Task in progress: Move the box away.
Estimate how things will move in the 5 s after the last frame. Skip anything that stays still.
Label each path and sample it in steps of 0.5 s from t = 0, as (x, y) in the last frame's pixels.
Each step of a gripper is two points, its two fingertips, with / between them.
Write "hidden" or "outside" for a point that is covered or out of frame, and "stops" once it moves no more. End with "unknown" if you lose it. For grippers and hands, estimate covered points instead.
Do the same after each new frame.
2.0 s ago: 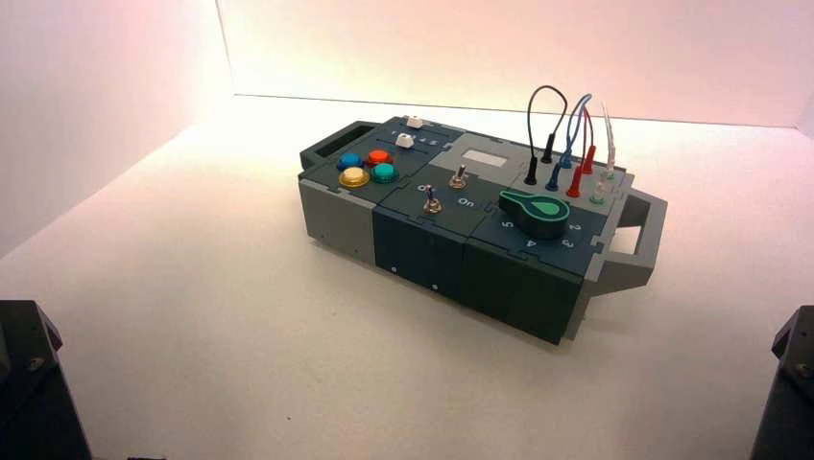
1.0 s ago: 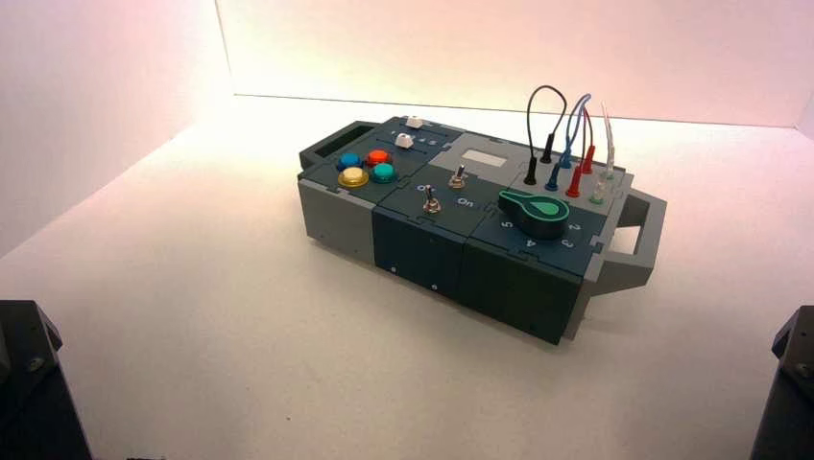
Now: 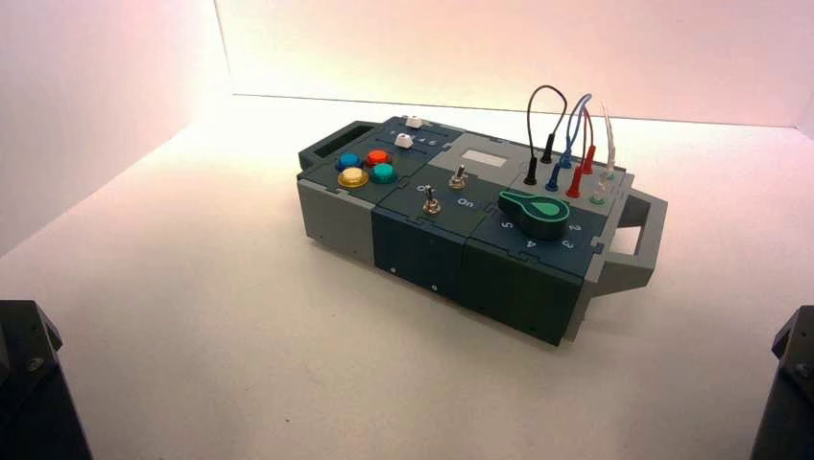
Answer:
robot's left gripper: outside outside outside outside outside outside (212, 35)/(212, 35) (260, 42)/(260, 42) (229, 33)/(229, 33) (253, 85)/(253, 85) (274, 72)/(275, 72)
robot's right gripper: outside outside outside outside outside outside outside outside outside (613, 1)/(613, 1) (607, 68)/(608, 68)

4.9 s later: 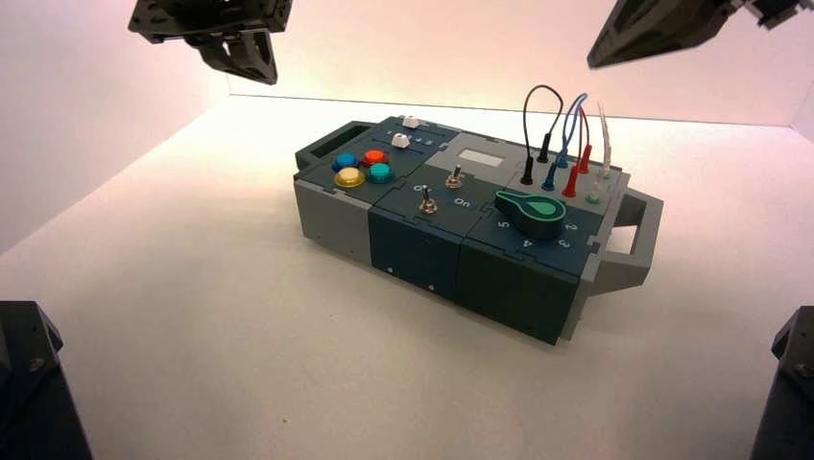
robot's left gripper: (270, 74)/(270, 74) (311, 89)/(311, 89) (327, 90)/(327, 90) (327, 95)/(327, 95) (329, 99)/(329, 99) (329, 100)/(329, 100) (332, 104)/(333, 104) (336, 99)/(336, 99) (340, 122)/(340, 122) (352, 135)/(352, 135) (352, 137)/(352, 137)
robot's right gripper: (609, 55)/(610, 55) (603, 117)/(604, 117) (640, 134)/(640, 134) (649, 162)/(650, 163) (643, 187)/(643, 187) (638, 185)/(638, 185) (636, 202)/(636, 202) (632, 219)/(633, 219) (633, 215)/(633, 215) (633, 214)/(633, 214) (632, 208)/(633, 209)

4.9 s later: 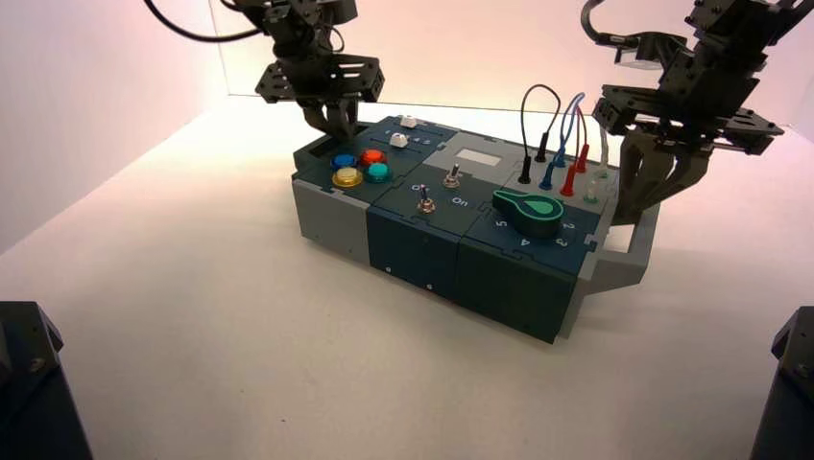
control box with handles: (476, 217) (474, 206) (473, 196) (472, 187) (471, 185) (471, 184) (470, 180) (466, 167) (465, 157) stops
robot's left gripper: (360, 131)/(360, 131) (354, 133)/(355, 133) (360, 125)/(360, 125) (365, 113)/(366, 113) (367, 113)/(367, 113) (367, 112)/(367, 112) (367, 112)/(367, 112) (364, 107)/(364, 107) (370, 102)/(370, 102) (363, 99)/(364, 99) (352, 53)/(352, 53)
robot's right gripper: (633, 211)/(633, 211) (635, 198)/(635, 198) (628, 182)/(628, 182) (614, 136)/(614, 136) (617, 145)/(618, 145) (631, 157)/(632, 157) (614, 170)/(615, 170) (598, 149)/(598, 149) (598, 139)/(599, 139) (610, 139)/(610, 139) (620, 111)/(621, 111)

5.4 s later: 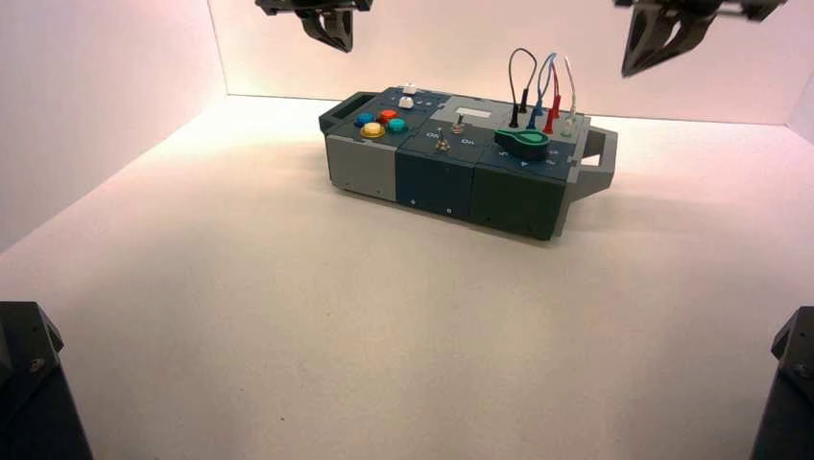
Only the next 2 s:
robot's left gripper: (348, 38)/(348, 38) (318, 33)/(318, 33) (285, 49)/(286, 49) (287, 62)/(287, 62) unknown
robot's right gripper: (636, 64)/(637, 64) (673, 22)/(674, 22) (680, 38)/(681, 38) (679, 45)/(680, 45) unknown

